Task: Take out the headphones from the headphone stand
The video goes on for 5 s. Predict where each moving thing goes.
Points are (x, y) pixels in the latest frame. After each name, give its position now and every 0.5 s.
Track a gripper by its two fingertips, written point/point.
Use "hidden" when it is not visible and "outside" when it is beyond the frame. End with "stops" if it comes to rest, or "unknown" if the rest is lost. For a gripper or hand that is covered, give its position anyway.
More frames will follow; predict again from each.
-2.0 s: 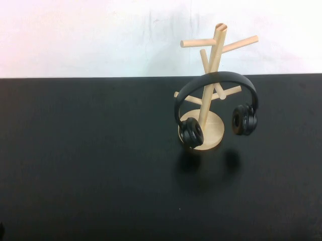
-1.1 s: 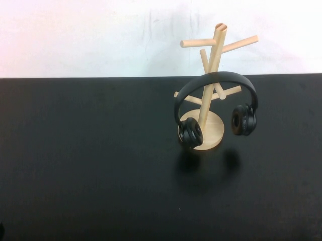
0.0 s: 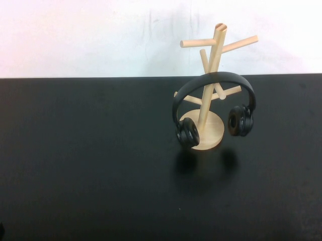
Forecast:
black headphones: (214, 109) (216, 109) (214, 109) (214, 109) (214, 109) (214, 109) (217, 109) (221, 108) (221, 108) (219, 108) (216, 109)
robot's right gripper: outside outside outside outside (297, 115)/(302, 111) (250, 101)/(265, 88) (233, 91)/(246, 79) (245, 78)/(245, 78) (242, 82)/(255, 68) (227, 111)/(241, 94) (257, 105)/(263, 99)

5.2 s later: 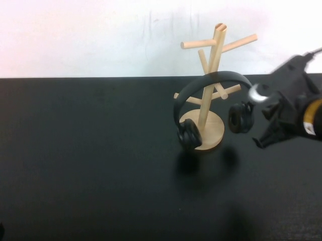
black headphones: (214, 109) (215, 109) (215, 109) (214, 109) (216, 109) (216, 111) (231, 117) (271, 148) (284, 165) (281, 171) (280, 173)
robot's right gripper: (267, 112)/(268, 111) (279, 84)/(279, 84) (250, 96)/(259, 82) (240, 87)/(253, 70) (234, 80)/(244, 68) (233, 68)/(235, 65) (260, 69)/(263, 65) (310, 125)/(313, 122) (318, 137)/(321, 134) (312, 124)/outside outside

